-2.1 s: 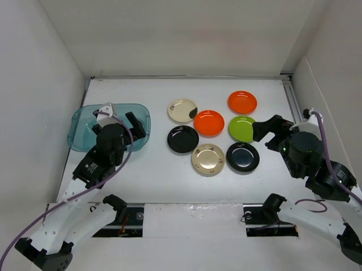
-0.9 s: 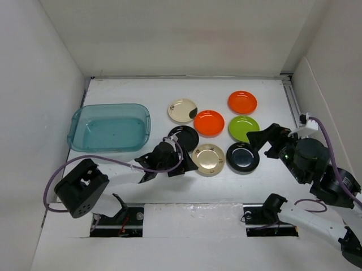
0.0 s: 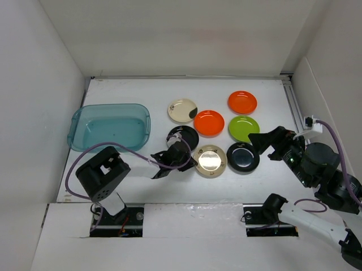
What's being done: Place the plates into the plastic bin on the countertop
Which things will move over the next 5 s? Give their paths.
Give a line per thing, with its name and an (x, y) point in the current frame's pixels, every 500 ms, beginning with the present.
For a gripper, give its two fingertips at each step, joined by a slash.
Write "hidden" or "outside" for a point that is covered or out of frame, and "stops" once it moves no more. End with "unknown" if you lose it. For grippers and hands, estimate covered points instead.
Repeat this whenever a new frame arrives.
cream floral plate: (210, 161) (203, 135) (133, 107) (130, 123) (129, 131) hidden (129, 131) stops
black plate: (183, 139) (183, 139) (183, 139) (183, 139) (183, 139) (183, 139) (183, 139) (185, 138) (183, 131) (149, 112) (131, 122)
robot's left gripper: (195, 163)/(195, 163) (188, 139)/(188, 139) (121, 115)/(121, 115) (121, 131)/(121, 131) (117, 120)/(129, 106) (170, 153)/(186, 146) (171, 154)/(183, 145) (176, 148)/(177, 148) (173, 138)/(173, 138) (121, 114)/(121, 114) (120, 132)/(120, 132)
robot's right gripper: (250, 132)/(267, 135) (250, 132)/(267, 136) (248, 134)/(265, 136) (246, 135)/(263, 137) (242, 134)/(259, 136) (240, 133)/(257, 135) (242, 133)/(259, 135) stops

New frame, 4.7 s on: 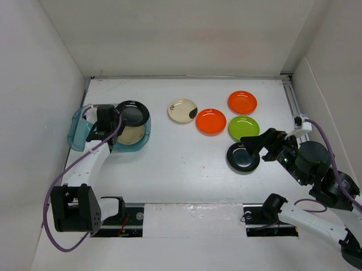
black plate: (132, 114) (131, 128) hidden (129, 130) (129, 130) (129, 130) (129, 130) (129, 130) hidden hidden hidden
black plate: (243, 157) (243, 157) (243, 157) (243, 157) (243, 157) (226, 134) (172, 113) (124, 120) (127, 127) (129, 130) (129, 130)
robot's left gripper: (122, 122)/(122, 122) (118, 138)/(123, 127) (139, 113)/(152, 100) (209, 147)/(224, 145) (226, 151)/(233, 151) (226, 152)/(226, 152) (140, 98)/(140, 98) (112, 126)/(112, 125) (134, 110)/(147, 98) (189, 128)/(204, 120) (198, 129)/(207, 123)
robot's right gripper: (242, 135)/(259, 137) (242, 135)/(259, 137) (237, 133)/(255, 135) (251, 129)/(267, 132) (254, 131)/(270, 134) (253, 132)/(269, 136) (248, 134)/(264, 137) (239, 134)/(256, 135) stops

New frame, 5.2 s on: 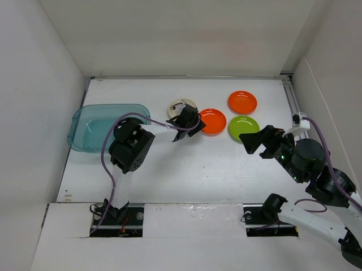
orange plate: (211, 121) (213, 123) (188, 113) (127, 106) (128, 128) stops
cream plate with dark patch: (183, 111) (183, 111) (183, 111) (183, 111) (183, 111) (183, 111) (183, 111) (184, 109) (196, 107) (142, 91) (129, 122)
robot's left gripper: (199, 129)/(204, 126) (201, 127)/(201, 127) (188, 101)/(188, 101) (118, 117)/(118, 117) (115, 133)/(120, 118) (174, 106)/(187, 93) (178, 126)/(188, 113) (183, 120)/(185, 118) (189, 116)/(189, 116) (139, 101)/(139, 101) (120, 131)/(120, 129)
robot's right gripper: (241, 132)/(258, 134) (240, 132)/(258, 134) (242, 133)/(259, 135) (239, 134)/(257, 135) (238, 135)/(256, 136) (236, 134)/(253, 135) (234, 136)/(251, 136) (233, 137)/(251, 137) (233, 137)/(251, 137) (235, 137)/(252, 137) (233, 139)/(249, 138)

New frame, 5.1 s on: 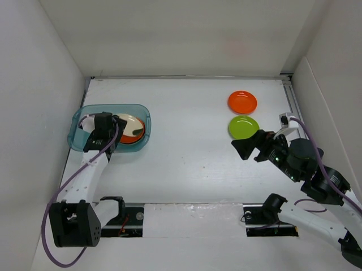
green plate: (244, 129) (244, 129) (244, 129) (237, 128) (195, 122) (125, 112) (127, 124) (128, 129) stops
orange plate: (242, 102) (242, 102) (242, 102) (242, 102) (242, 102) (242, 102) (242, 102) (232, 103) (211, 105) (197, 108) (189, 113)
robot's left gripper: (116, 136)/(122, 122) (182, 99)/(197, 93) (225, 127)/(238, 125) (232, 128)/(232, 128) (177, 109)/(177, 109) (115, 127)/(115, 127) (108, 132)/(117, 116) (105, 126)/(117, 111) (154, 119)/(170, 112) (169, 122)/(185, 117) (177, 111)/(177, 111)
robot's right gripper: (232, 139)/(249, 138) (238, 135)/(255, 136) (252, 134)/(267, 137) (255, 136)/(269, 139) (247, 136)/(263, 139) (234, 105)/(249, 116) (252, 110)/(260, 124) (250, 103)/(253, 110) (244, 107)/(244, 107) (212, 109)/(212, 109) (201, 118)/(201, 118)

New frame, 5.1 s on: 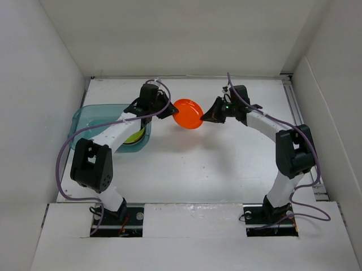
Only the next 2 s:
orange plate: (188, 113) (138, 112) (123, 121) (127, 128) (128, 128)
robot's left gripper: (177, 111)/(177, 111) (128, 107)/(128, 107) (111, 126)/(113, 122) (97, 120)/(112, 105) (79, 142)/(99, 131)
robot's right gripper: (201, 118)/(201, 118) (190, 114)/(200, 121) (194, 120)/(204, 127) (204, 116)/(219, 117) (258, 129)/(274, 131)

